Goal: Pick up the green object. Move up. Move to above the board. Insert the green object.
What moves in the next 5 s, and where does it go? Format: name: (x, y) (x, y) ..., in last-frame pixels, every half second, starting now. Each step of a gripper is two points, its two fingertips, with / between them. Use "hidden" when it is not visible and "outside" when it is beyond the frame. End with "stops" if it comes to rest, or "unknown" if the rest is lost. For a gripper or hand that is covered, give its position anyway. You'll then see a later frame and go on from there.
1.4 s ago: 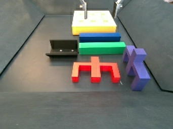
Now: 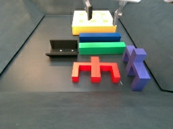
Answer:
green bar: (102, 48) (102, 48) (102, 48) (102, 48) (102, 48) (102, 48) (102, 48) (102, 48) (102, 48) (103, 47) (105, 34)
gripper: (90, 19)/(113, 24) (92, 24)/(109, 32) (95, 29)/(104, 38) (102, 35)/(106, 46) (100, 40)/(104, 51) (102, 42)/(106, 53) (102, 45)/(105, 52) (102, 45)/(104, 50) (102, 45)/(104, 50) (103, 46)/(105, 51) (104, 37)/(107, 42)

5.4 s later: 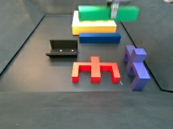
green bar: (108, 13) hidden hidden hidden hidden hidden hidden hidden (99, 1) (98, 8) (99, 12)
gripper: (108, 12)/(112, 15) outside outside outside outside outside outside outside outside (93, 7)/(99, 7) (96, 13)/(102, 13)

